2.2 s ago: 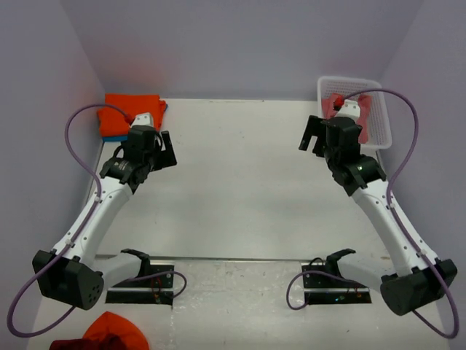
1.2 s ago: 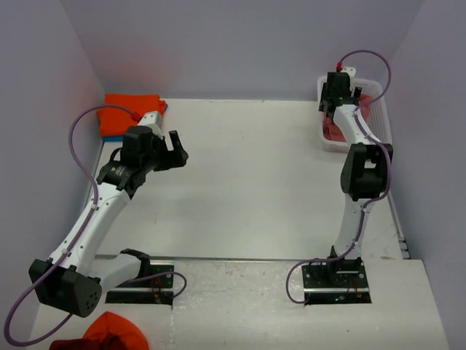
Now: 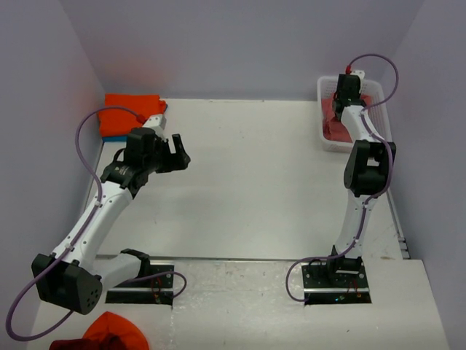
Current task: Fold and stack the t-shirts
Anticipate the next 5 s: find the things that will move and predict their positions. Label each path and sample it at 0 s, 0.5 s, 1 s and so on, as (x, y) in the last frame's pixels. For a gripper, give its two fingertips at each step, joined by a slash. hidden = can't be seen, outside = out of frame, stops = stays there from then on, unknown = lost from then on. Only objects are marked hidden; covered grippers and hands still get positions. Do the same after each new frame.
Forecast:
pink t-shirt: (346, 118) (328, 74) (302, 132) (284, 203) (280, 217) (280, 217) (279, 216) (279, 215) (279, 214) (267, 210) (259, 207)
robot's left gripper: (168, 161)/(189, 159) (170, 168)/(190, 166) (169, 164)/(189, 162) (172, 160)/(191, 159) (226, 200)/(240, 205) (230, 230)/(244, 235) (234, 245)/(246, 249) (241, 249)/(241, 249) (225, 197)/(225, 197) (182, 175)/(182, 175) (181, 166)/(181, 166)
robot's right gripper: (348, 111)/(349, 111) (344, 32)/(345, 32) (343, 44)/(345, 44) (267, 98)/(297, 89) (297, 149)/(327, 146) (311, 151)/(342, 150) (315, 159)/(345, 157) (314, 162)/(344, 160) (298, 167)/(326, 165) (287, 176)/(312, 174) (276, 203)/(292, 202)

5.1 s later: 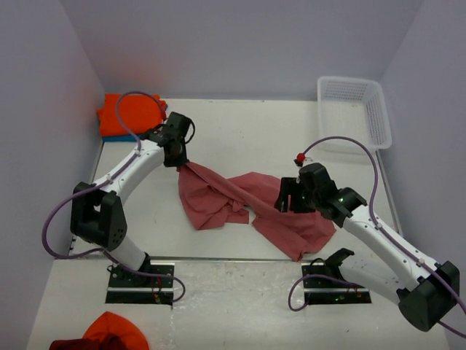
pink t-shirt: (258, 207) (226, 194) (226, 194) (226, 194) (226, 194) (226, 194) (226, 194) (227, 190) (242, 176) (258, 165) (257, 156)
robot's left gripper: (178, 164)/(178, 164) (160, 149)/(160, 149) (163, 150)/(163, 150) (164, 152)/(164, 152) (164, 151)/(164, 151) (164, 152)/(164, 152) (165, 152)/(165, 152) (170, 152)/(170, 152) (159, 149)/(159, 149) (161, 165)/(161, 165) (154, 167)/(154, 167)
robot's right gripper: (275, 205)/(292, 205) (268, 210)/(283, 209) (255, 226)/(265, 225) (256, 229)/(265, 230) (256, 232)/(263, 233) (257, 232)/(260, 232) (256, 224)/(257, 224) (259, 197)/(259, 197) (306, 126)/(306, 126) (340, 101)/(340, 101) (346, 87)/(346, 87)

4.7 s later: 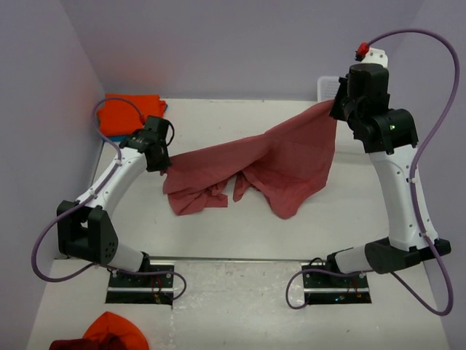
pink t-shirt: (261, 164) (255, 151) (248, 135) (249, 165) (247, 176) (246, 129) (250, 96) (252, 145) (253, 184) (249, 150) (246, 116)
robot's left gripper: (161, 168)/(161, 168) (146, 155)/(146, 155) (97, 105)/(97, 105) (33, 103)/(33, 103) (42, 60)/(42, 60) (135, 38)/(136, 38) (124, 38)/(125, 38) (23, 39)/(23, 39) (90, 14)/(91, 14) (151, 19)/(151, 19) (149, 35)/(149, 35)
robot's right gripper: (340, 103)/(340, 103) (347, 82)/(347, 82) (394, 62)/(394, 62) (445, 106)/(445, 106) (449, 57)/(449, 57) outside outside outside outside outside (340, 5)/(340, 5)

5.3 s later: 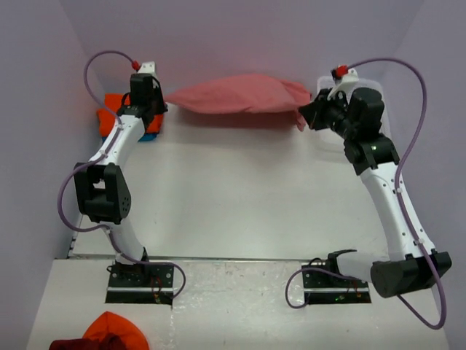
pink t-shirt: (244, 96) (234, 175) (230, 193) (243, 143) (258, 133) (260, 131) (231, 91) (253, 70) (251, 129) (251, 150) (247, 153)
robot's left gripper: (160, 105)/(160, 105) (146, 149)/(146, 149) (150, 172)/(150, 172) (153, 85)/(153, 85) (144, 56)/(144, 56) outside (154, 22)/(154, 22) (150, 26)/(150, 26) (179, 178)/(179, 178) (171, 183)/(171, 183) (159, 193)/(159, 193)
robot's right gripper: (302, 107)/(302, 107) (315, 158)/(315, 158) (311, 188)/(311, 188) (312, 78)/(312, 78) (362, 48)/(362, 48) outside (320, 1)/(320, 1) (341, 14)/(341, 14) (292, 181)/(292, 181) (301, 193)/(301, 193) (316, 195)/(316, 195)

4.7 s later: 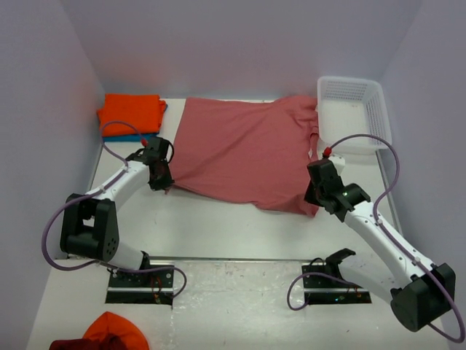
pink t-shirt: (250, 152) (244, 154) (245, 152) (243, 150) (243, 149) (243, 148) stops
robot's left gripper: (166, 188)/(166, 188) (157, 196)/(157, 196) (157, 193)/(157, 193) (158, 184)/(158, 184) (161, 176)/(161, 176) (163, 169)/(163, 169) (165, 169)/(165, 169) (166, 167)/(166, 167) (166, 161)/(169, 161) (151, 159)/(168, 156) (160, 179)/(175, 177)
robot's right gripper: (310, 194)/(310, 194) (317, 197)/(317, 197) (319, 189)/(319, 189) (316, 175)/(316, 175) (318, 161)/(318, 161) (319, 158)/(319, 158) (316, 154)/(316, 154) (314, 147)/(314, 147) (312, 139)/(312, 139) (305, 132)/(329, 137) (301, 172)/(322, 177)

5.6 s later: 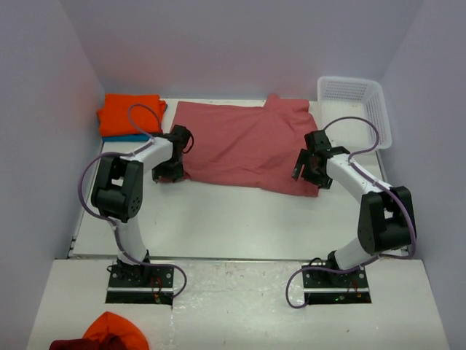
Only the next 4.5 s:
robot's left gripper: (157, 182)/(172, 181) (152, 182)/(163, 181) (144, 180)/(157, 177) (169, 164)/(170, 164) (159, 153)/(165, 151) (159, 156)/(167, 154) (161, 156)/(165, 155) (163, 156)/(163, 156) (158, 151)/(158, 151) (149, 152)/(149, 152)
robot's right gripper: (298, 179)/(318, 186) (299, 176)/(320, 183) (300, 170)/(322, 177) (301, 168)/(322, 175) (301, 168)/(322, 174) (301, 168)/(323, 174) (301, 168)/(323, 174) (299, 160)/(320, 165) (303, 151)/(313, 154) (296, 148)/(310, 151)

